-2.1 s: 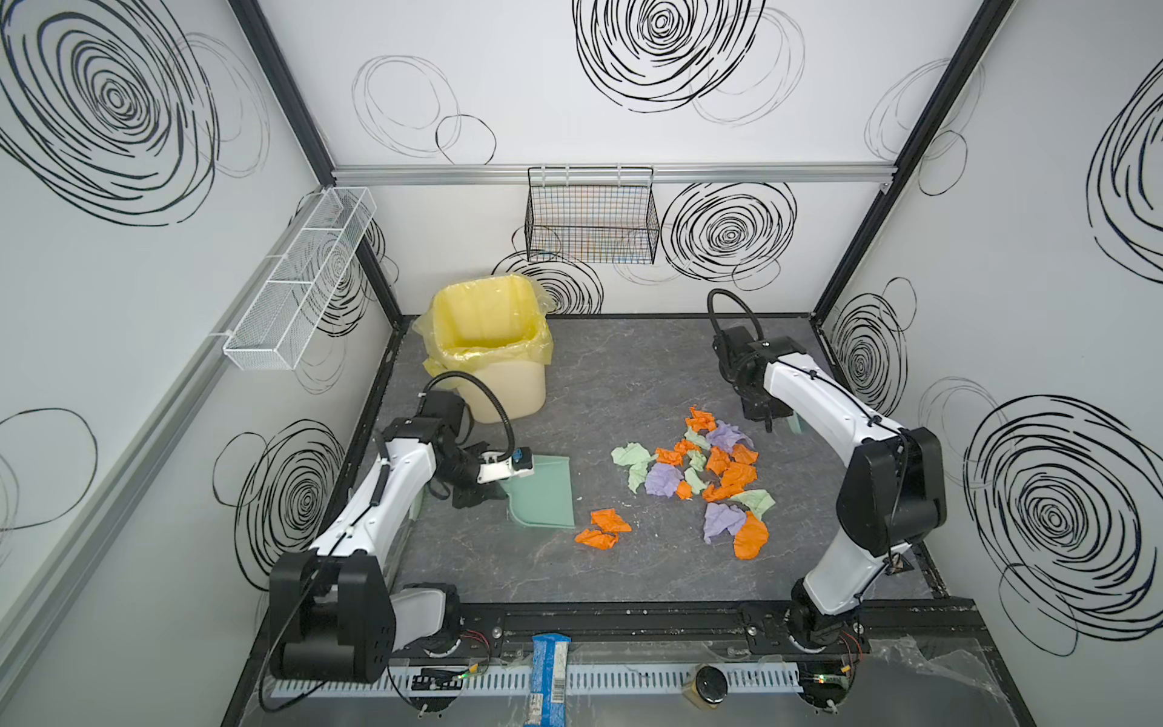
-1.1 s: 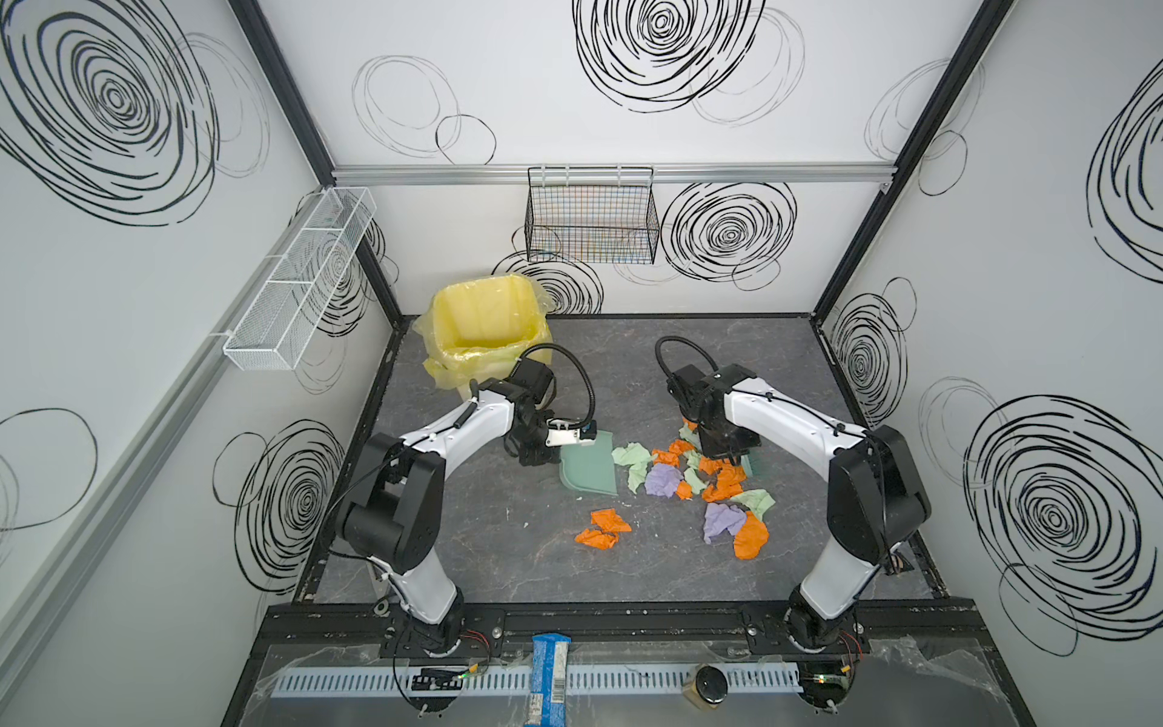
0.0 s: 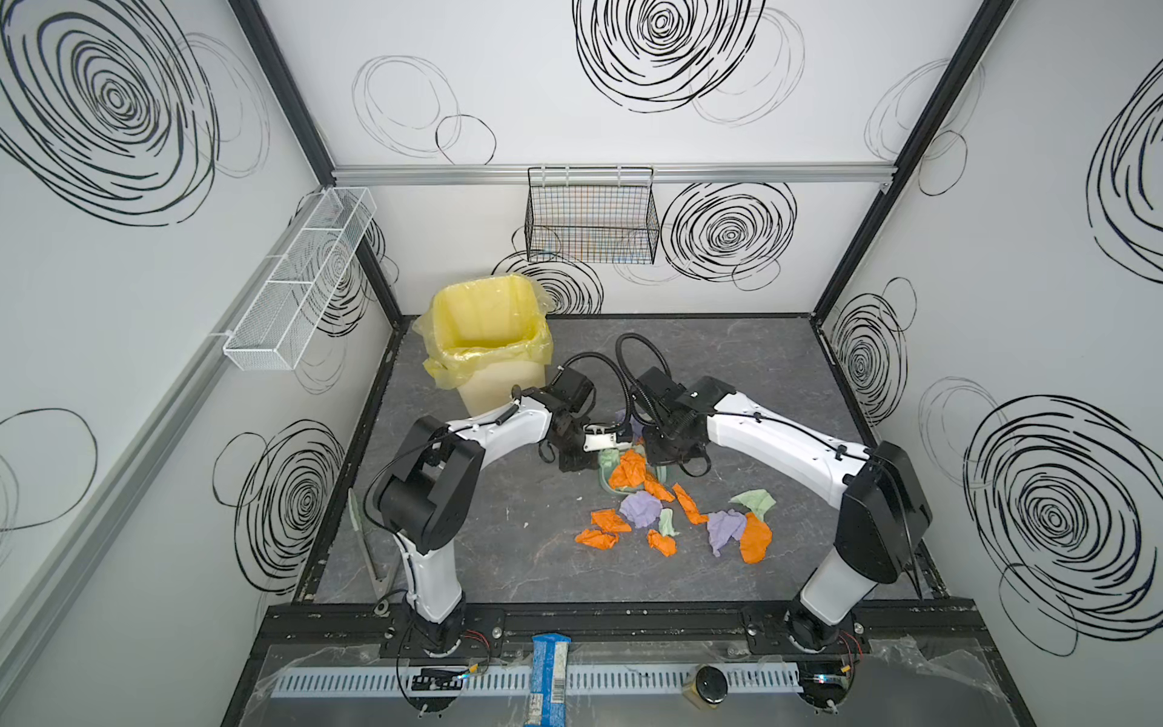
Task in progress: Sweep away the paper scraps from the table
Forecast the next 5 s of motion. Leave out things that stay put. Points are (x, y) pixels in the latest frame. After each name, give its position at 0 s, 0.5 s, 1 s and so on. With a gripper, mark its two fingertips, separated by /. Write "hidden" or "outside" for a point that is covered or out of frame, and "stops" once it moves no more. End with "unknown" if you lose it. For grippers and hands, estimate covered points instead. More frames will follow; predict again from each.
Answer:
green dustpan: (622, 467) (619, 459) (621, 450) (626, 436) (606, 433) (580, 435) (584, 435) (599, 440) (609, 442) stops
green hand brush: (663, 463) (678, 453) (714, 447) (742, 450) (742, 429) (725, 403) (690, 411) (660, 424) (641, 436) (655, 434) (716, 440)
green paper scrap: (612, 460) (608, 452) (608, 443) (611, 429) (591, 428) (565, 431) (568, 430) (583, 435) (591, 437) stops
orange paper scrap: (629, 471) (626, 463) (628, 453) (631, 442) (612, 440) (586, 441) (589, 441) (602, 445) stops
purple paper scrap: (636, 442) (639, 432) (646, 424) (667, 425) (673, 425) (671, 422) (658, 435) (646, 456) (634, 464) stops
orange paper scrap: hidden (676, 414) (681, 413) (686, 413) (687, 413) (687, 413) (672, 423) (647, 436) hidden (640, 434) (640, 443)
green paper scrap: hidden (643, 443) (648, 441) (657, 428) (663, 430) (667, 440) (665, 452) (666, 466) (674, 468) stops
orange paper scrap: (658, 489) (655, 483) (657, 473) (665, 458) (649, 454) (626, 458) (627, 468) (632, 479) stops
orange paper scrap: hidden (652, 453) (658, 447) (669, 451) (672, 455) (671, 456) (674, 462) (681, 466) stops
robot's left gripper: (596, 455)/(597, 467) (594, 451)/(595, 463) (590, 444)/(592, 455) (597, 430)/(599, 442) (578, 439)/(580, 450) (548, 435)/(550, 446) (550, 427)/(552, 438) (571, 436)/(573, 447) (580, 439)/(582, 450) (587, 434)/(589, 445) (585, 442)/(587, 454)
robot's right gripper: (660, 457)/(665, 457) (670, 449)/(675, 448) (722, 435)/(726, 435) (747, 449)/(751, 450) (754, 406)/(758, 406) (723, 396)/(727, 395) (681, 413)/(685, 411) (653, 421)/(656, 420) (631, 427)/(635, 426) (650, 438)/(654, 437) (726, 420)/(731, 420)

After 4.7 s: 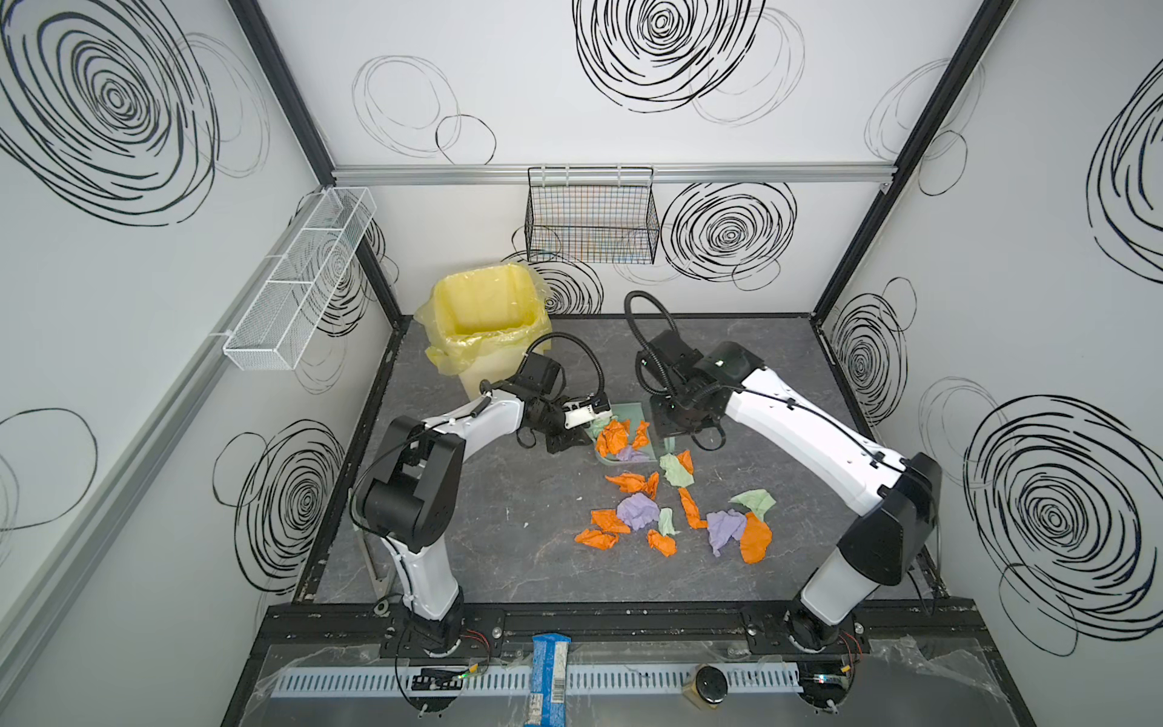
green dustpan: (618, 434) (614, 447) (578, 404) (539, 351) (505, 303) (476, 293) (474, 296) (471, 312) (469, 329) (488, 361) (507, 393)
green hand brush: (665, 431) (741, 445) (749, 454) (749, 460) (744, 462) (741, 464) (726, 458) (658, 420) (591, 382) (614, 399) (637, 416)
green paper scrap: (598, 425) (594, 438) (555, 396) (515, 348) (481, 302) (464, 301) (498, 313) hidden hidden hidden hidden
orange paper scrap: (612, 436) (609, 453) (569, 412) (531, 362) (501, 313) (485, 305) (521, 320) hidden hidden hidden hidden
purple paper scrap: (631, 456) (631, 473) (596, 431) (589, 410) (596, 413) (596, 413) (596, 413) (596, 413) (596, 413) hidden hidden
orange paper scrap: (640, 434) (640, 447) (618, 407) (612, 421) (612, 456) stops
robot's left gripper: (588, 431)/(590, 443) (581, 445)/(583, 458) (543, 416)/(545, 430) (498, 361)/(501, 374) (462, 306)/(467, 319) (443, 283)/(446, 297) (433, 267)/(433, 282) (386, 241)/(391, 257) (423, 337)/(430, 354) (454, 393)/(460, 408) (467, 408)/(473, 422)
robot's right gripper: (671, 424)/(676, 423) (742, 439)/(747, 439) (758, 452)/(763, 453) (750, 452)/(755, 452) (746, 458)/(751, 458) (743, 458)/(748, 458) (739, 458)/(744, 458) (667, 401)/(670, 402) (603, 386)/(605, 388) (641, 419)/(643, 421) (676, 417)/(679, 418)

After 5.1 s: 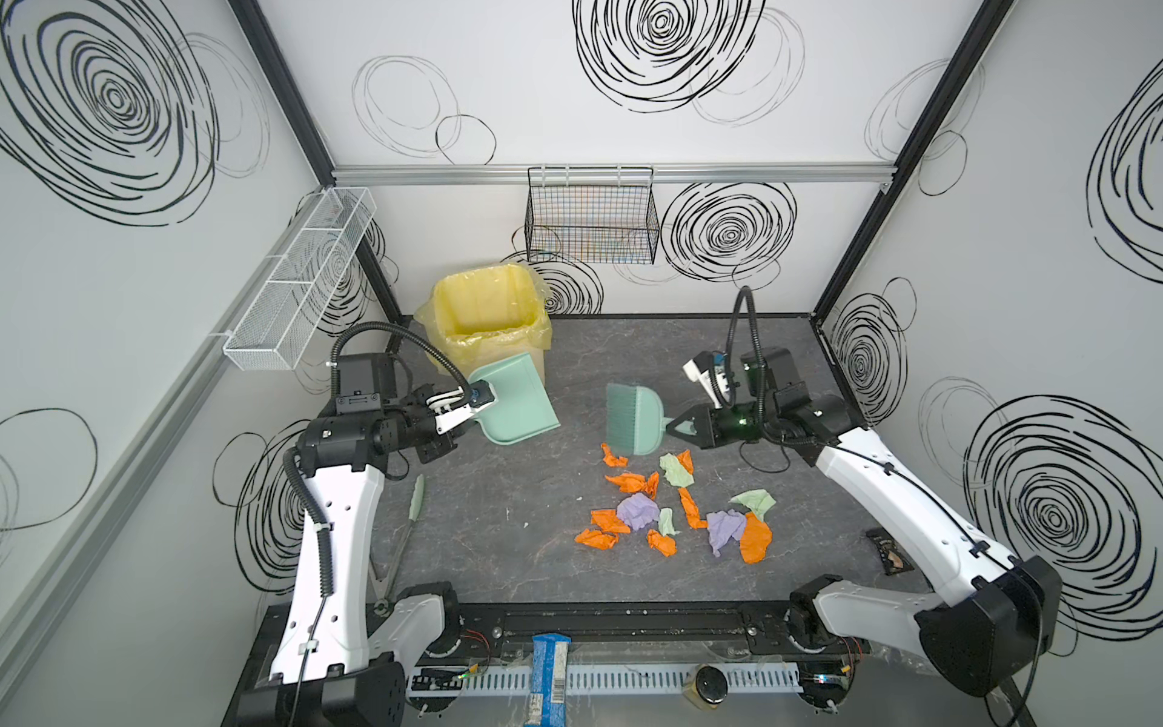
green dustpan: (511, 400) (513, 407) (516, 416) (517, 417) (520, 422) (520, 422) (521, 422) (522, 423) stops
green hand brush: (642, 420) (611, 507) (622, 510) (634, 489) (656, 533) (673, 510) (667, 483) (697, 483) (757, 494) (769, 502) (807, 474)
orange paper scrap: (609, 520) hidden hidden hidden hidden (638, 452) stops
orange paper scrap: (596, 540) hidden hidden hidden hidden (658, 445) stops
purple paper scrap: (638, 511) (647, 511) (661, 509) (667, 492) (661, 489) hidden hidden hidden (667, 473) stops
green paper scrap: (667, 522) (671, 524) (676, 527) (676, 527) hidden (698, 507) stops
orange paper scrap: (661, 543) (661, 543) (661, 543) (661, 543) hidden hidden (663, 514) stops
orange paper scrap: (691, 509) (691, 510) (693, 510) (694, 507) hidden (716, 500) stops
green paper scrap: (676, 469) hidden hidden (694, 471) hidden hidden (698, 458) stops
orange paper scrap: (685, 462) hidden hidden (707, 462) hidden hidden hidden hidden (714, 463) stops
robot's left gripper: (468, 407)/(474, 422) (471, 414)/(476, 429) (473, 423)/(478, 438) (475, 425)/(480, 439) (479, 429)/(484, 443) stops
robot's right gripper: (666, 431)/(669, 430) (633, 556)/(635, 553) (644, 496)/(647, 493) (645, 483)/(648, 481) (677, 537)/(680, 534) (689, 510)/(693, 507) (675, 489)/(679, 486) (748, 471)/(752, 472) (783, 510)/(787, 512) (778, 532)/(782, 535) (794, 443)/(799, 445)

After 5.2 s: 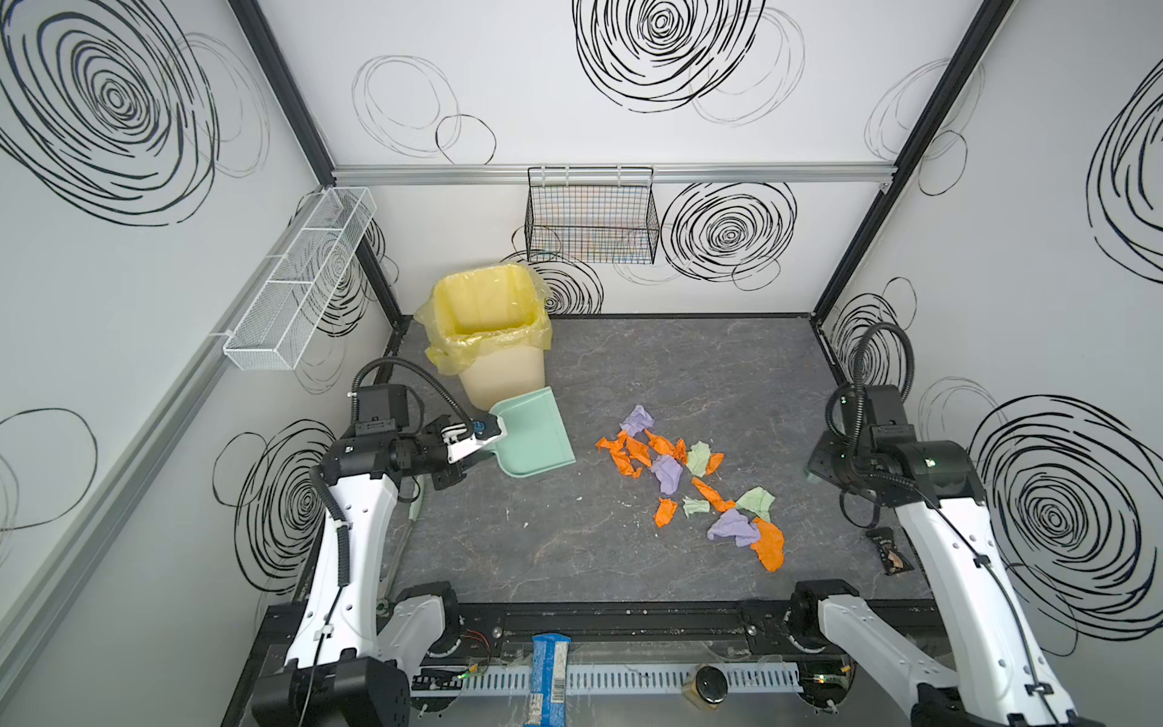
green dustpan: (527, 433) (527, 434) (527, 436) (527, 439) (533, 462) (554, 494) (575, 505) (594, 511) (606, 510) (606, 504) (594, 491)
green hand brush: (827, 460) (792, 487) (757, 514) (720, 487) (730, 434) (736, 422) (727, 448) (705, 470) (664, 483) (648, 478) (680, 442)
orange paper scrap: (636, 451) (636, 451) (636, 451) (622, 436) (618, 431) (618, 431) (618, 431) (616, 430) (600, 433) (577, 437) (574, 434)
orange paper scrap: (660, 443) (660, 443) (660, 443) (653, 433) (651, 429) (651, 429) (648, 429) (647, 429) hidden (602, 418) (604, 419)
orange paper scrap: (769, 545) (748, 543) (727, 540) (691, 515) (680, 506) (680, 505) (680, 505) (677, 506) (655, 511) (624, 515) (620, 507)
purple paper scrap: (734, 529) (718, 525) (703, 521) (672, 497) (659, 489) (658, 489) (658, 489) (651, 495) (628, 506) (606, 506) (600, 494)
green paper scrap: (754, 502) (739, 502) (724, 502) (688, 477) (675, 468) (674, 467) (672, 467) (662, 471) (649, 478) hidden (589, 460)
purple paper scrap: (667, 473) (667, 473) (667, 473) (649, 458) (640, 450) (640, 449) (640, 449) (633, 450) (613, 449) (598, 446) (598, 440)
purple paper scrap: (636, 422) (636, 422) (636, 422) (628, 412) (624, 407) (623, 407) (623, 407) (620, 408) (616, 409) hidden (618, 403)
orange paper scrap: (611, 445) (611, 445) (611, 445) (601, 440) (598, 438) (598, 438) (598, 438) (595, 439) (582, 439) (568, 438) (565, 441)
green paper scrap: (696, 507) (687, 504) (678, 500) (647, 486) (634, 482) (632, 482) (632, 482) (627, 487) (609, 497) (593, 496) (580, 487)
orange paper scrap: (665, 513) (663, 513) (660, 514) (649, 510) (643, 507) (642, 507) (642, 507) (638, 512) (619, 523) (599, 525) (593, 512)
orange paper scrap: (710, 494) (702, 490) (694, 486) (664, 467) (652, 460) (651, 460) (651, 460) (643, 463) (624, 471) (611, 476) (606, 463)
green paper scrap: (698, 458) (698, 457) (698, 456) (695, 449) (694, 446) (694, 445) (683, 448) (676, 449) hidden (622, 440) (622, 440)
orange paper scrap: (625, 465) (625, 465) (625, 465) (616, 453) (611, 447) (611, 447) (611, 447) (606, 448) (591, 450) (580, 451) hidden
orange paper scrap: (714, 463) (713, 463) (713, 463) (703, 461) (703, 460) (703, 460) hidden hidden hidden hidden (651, 427)
robot's left gripper: (487, 439)/(491, 453) (488, 441)/(492, 455) (488, 441)/(492, 455) (488, 443)/(492, 458) (491, 459)/(494, 473) (520, 488)/(521, 502) (541, 509)/(543, 523) (560, 504)/(564, 518) (568, 506)/(571, 519) (569, 504)/(572, 518) (564, 489)/(568, 502)
robot's right gripper: (828, 463)/(833, 466) (789, 515)/(795, 517) (762, 521)/(766, 523) (723, 486)/(727, 488) (732, 442)/(736, 444) (755, 428)/(760, 428) (733, 442)/(737, 441) (700, 467)/(704, 465) (664, 483)/(668, 482) (640, 484)/(645, 483) (681, 453)/(686, 453)

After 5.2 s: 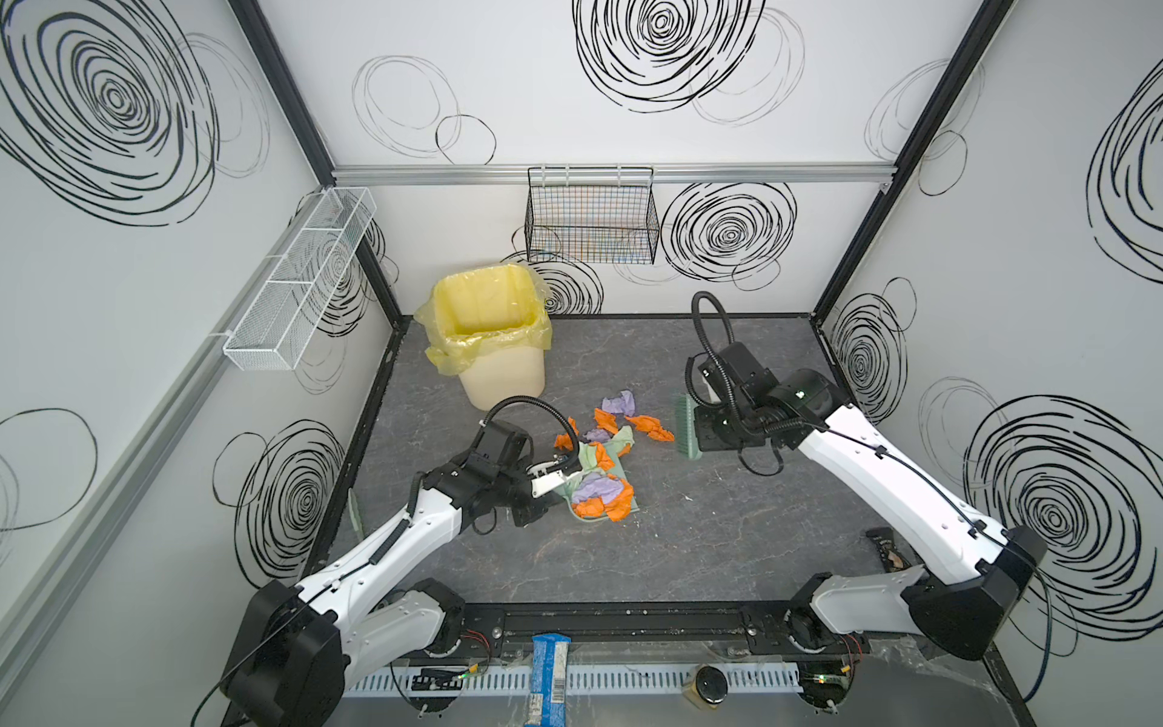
green dustpan: (589, 485) (547, 482) (526, 483) (529, 470) (547, 466) (567, 467) (582, 471) (589, 471) (592, 453) (591, 431) (563, 385)
green hand brush: (692, 427) (694, 388) (669, 387) (643, 425) (628, 439) (611, 452) (618, 448) (658, 403) (709, 420) (718, 431) (713, 436)
orange paper scrap: (572, 433) (571, 431) (571, 431) (571, 431) (571, 432) (569, 430) (578, 432) (589, 442) (602, 431) (598, 403) (571, 366)
orange paper scrap: (605, 420) (605, 420) (605, 420) (602, 423) (587, 435) (579, 450) (590, 454) (609, 451) (618, 431) (614, 394) (609, 415)
orange paper scrap: (618, 503) (576, 498) (557, 498) (563, 483) (580, 483) (598, 486) (614, 498) (622, 496) (623, 480) (622, 456) (596, 408)
purple paper scrap: (598, 489) (555, 488) (535, 489) (541, 475) (559, 476) (573, 481) (591, 485) (605, 483) (607, 467) (600, 442) (571, 401)
green paper scrap: (589, 460) (545, 457) (522, 464) (523, 455) (537, 460) (554, 463) (570, 465) (580, 462) (583, 442) (576, 409) (545, 368)
purple paper scrap: (618, 403) (618, 403) (618, 403) hidden hidden hidden hidden (585, 416) (583, 418) hidden (583, 418)
green paper scrap: (574, 483) (531, 482) (511, 484) (516, 472) (533, 472) (551, 473) (566, 474) (572, 473) (574, 456) (567, 429) (536, 386)
orange paper scrap: (591, 507) (547, 504) (526, 507) (532, 492) (549, 491) (567, 494) (579, 499) (589, 496) (591, 482) (581, 456) (552, 415)
orange paper scrap: (603, 458) (558, 459) (537, 462) (543, 450) (566, 452) (579, 458) (591, 459) (605, 456) (609, 438) (603, 411) (578, 372)
green paper scrap: (622, 440) (622, 440) (621, 440) (620, 442) (617, 454) (610, 468) (628, 480) (660, 494) stops
orange paper scrap: hidden (592, 453) (592, 453) (592, 453) (604, 466) (617, 475) (628, 481) (640, 463) stops
orange paper scrap: (651, 427) (651, 427) (651, 428) (652, 437) (639, 450) (621, 473) (615, 509) (623, 523) stops
robot's left gripper: (556, 486)/(560, 499) (511, 487)/(516, 499) (493, 491)/(497, 503) (500, 473)/(503, 485) (518, 472)/(521, 484) (537, 473)/(539, 484) (553, 476)/(556, 488) (562, 476)/(565, 487) (563, 460)/(566, 472) (551, 431)/(554, 445) (521, 391)/(525, 405)
robot's right gripper: (703, 433)/(708, 433) (693, 381)/(697, 380) (675, 381)/(679, 379) (649, 419)/(652, 417) (631, 434)/(634, 431) (612, 448)/(615, 446) (619, 456)/(623, 453) (664, 400)/(669, 399) (716, 420)/(721, 419) (726, 433)/(731, 433) (724, 439)/(729, 438)

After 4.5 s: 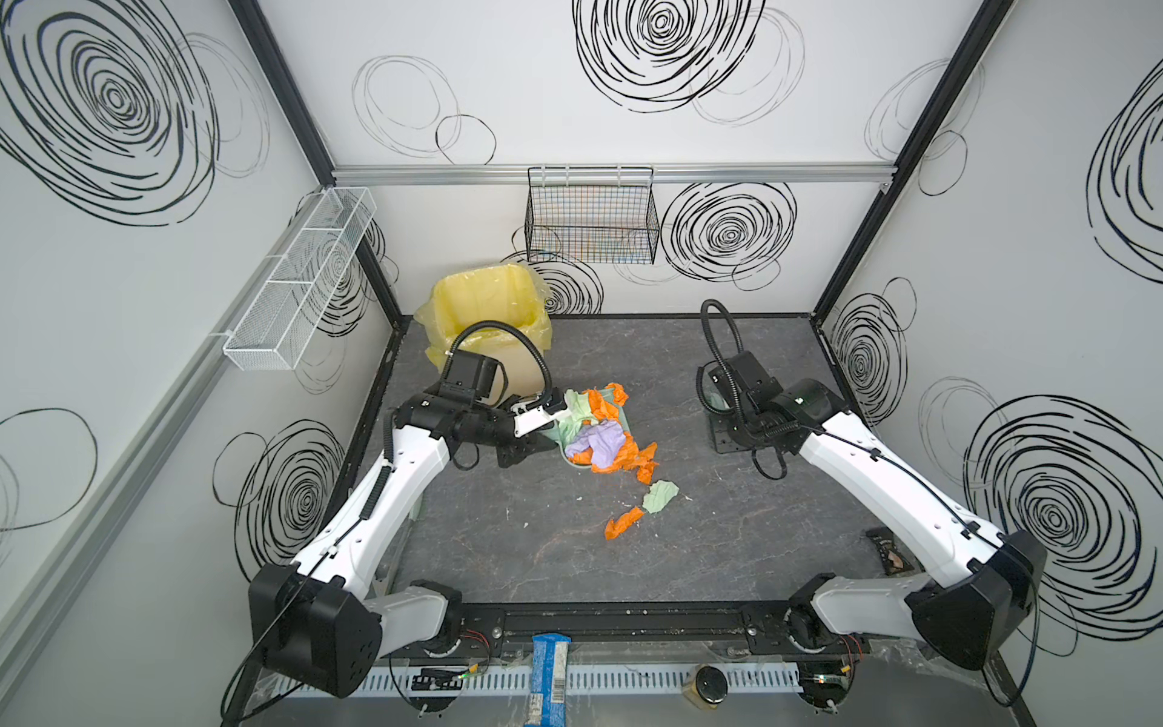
green dustpan: (591, 431) (563, 385) (531, 346) (490, 303) (475, 298) (461, 279) (423, 256) (463, 304) (511, 447) (518, 459) (521, 458)
green hand brush: (718, 431) (713, 436) (711, 446) (707, 454) (705, 457) (705, 458) (705, 451) (663, 391) (600, 369) (597, 405) (620, 433)
orange paper scrap: (598, 403) (571, 366) (538, 330) (494, 286) (489, 290) (477, 297) hidden hidden hidden hidden hidden
orange paper scrap: (614, 394) (609, 415) (609, 416) (609, 416) (609, 416) (609, 416) (609, 416) (609, 416) (609, 416) (613, 433) (631, 456)
orange paper scrap: (622, 456) (596, 408) (562, 366) (524, 321) (507, 324) hidden hidden hidden hidden hidden hidden
purple paper scrap: (600, 442) (571, 401) (537, 361) (499, 316) (489, 314) hidden hidden hidden hidden hidden hidden
green paper scrap: (576, 409) (545, 368) (509, 331) (466, 295) (462, 300) hidden hidden hidden hidden hidden hidden
orange paper scrap: hidden (578, 436) (578, 436) (578, 436) (578, 436) (578, 436) (578, 436) (578, 436) (578, 436) (582, 444) (602, 462)
green paper scrap: (567, 429) (536, 386) (502, 348) (461, 308) hidden hidden hidden hidden hidden hidden hidden
orange paper scrap: (581, 456) (552, 415) (520, 375) (482, 329) (469, 322) hidden hidden hidden hidden hidden hidden
orange paper scrap: (603, 411) (578, 372) (544, 335) (501, 292) (492, 293) hidden hidden hidden hidden hidden hidden
robot's left gripper: (551, 431)/(554, 445) (521, 391)/(525, 405) (488, 356)/(492, 369) (447, 311)/(453, 323) (434, 296)/(439, 309) (428, 272)/(429, 287) (388, 250)/(391, 266) (414, 310)/(421, 328) (468, 453)/(473, 469) (478, 471)/(483, 486) (481, 466)/(486, 481)
robot's right gripper: (726, 433)/(731, 433) (724, 439)/(729, 438) (721, 449)/(725, 448) (719, 458)/(723, 457) (717, 463)/(721, 462) (715, 462)/(719, 461) (716, 455)/(720, 454) (675, 401)/(679, 401) (611, 378)/(614, 380) (603, 404)/(605, 407) (635, 443)/(637, 446)

